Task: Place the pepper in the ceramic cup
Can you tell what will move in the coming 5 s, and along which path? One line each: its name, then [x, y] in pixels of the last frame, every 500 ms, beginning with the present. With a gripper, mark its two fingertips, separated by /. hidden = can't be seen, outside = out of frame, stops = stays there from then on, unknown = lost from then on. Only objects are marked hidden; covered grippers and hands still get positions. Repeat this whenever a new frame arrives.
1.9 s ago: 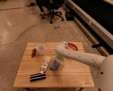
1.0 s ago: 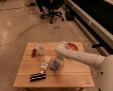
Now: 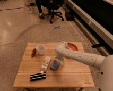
white plastic bottle: [46, 64] [46, 64] [43, 64] [40, 64] [38, 64] stops
robot's right gripper: [63, 63]/[54, 59] [63, 63]/[54, 59] [56, 61]/[47, 59] [47, 57]/[38, 56] [41, 55]/[31, 55] [36, 57]/[25, 58] [33, 57]/[21, 59] [33, 57]/[22, 59] [36, 56]/[25, 57] [34, 54]/[24, 56] [34, 53]/[24, 55]

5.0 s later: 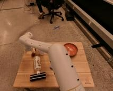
red pepper: [34, 53] [34, 53] [33, 53] [33, 53] [32, 53] [31, 51] [30, 47] [33, 43] [34, 43] [38, 46] [39, 49]
robot's right gripper: [34, 53]/[24, 55] [35, 52]/[26, 54] [36, 53]/[27, 55] [35, 54]/[29, 56] [31, 55]/[31, 55] [30, 55]/[29, 55] [29, 50]/[28, 50] [32, 45]/[31, 45] [33, 44]/[33, 44] [36, 48]/[36, 48] [41, 51]/[36, 51]

